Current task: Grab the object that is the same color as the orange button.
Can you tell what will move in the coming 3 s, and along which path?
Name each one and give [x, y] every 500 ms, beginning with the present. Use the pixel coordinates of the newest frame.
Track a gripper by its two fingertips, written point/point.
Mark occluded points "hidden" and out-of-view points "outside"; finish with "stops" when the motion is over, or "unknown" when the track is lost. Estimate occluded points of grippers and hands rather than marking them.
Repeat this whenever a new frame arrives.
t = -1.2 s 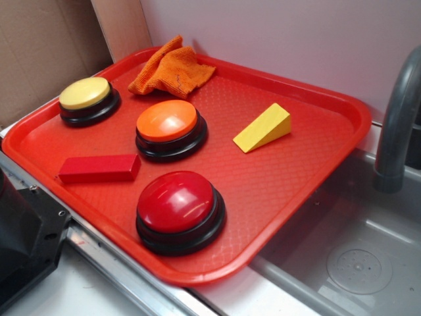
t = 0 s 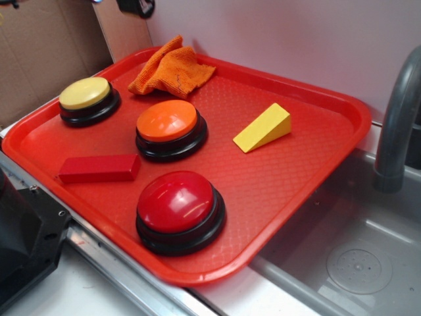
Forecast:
orange cloth: [171, 71] [172, 72] [172, 73] [171, 75] [162, 63] [152, 47] [145, 38]
robot's right gripper: [97, 4]/[136, 16] [108, 49]/[144, 60] [134, 64]/[167, 70] [145, 78]/[164, 79] [144, 77]/[154, 78] [126, 39]/[138, 41] outside

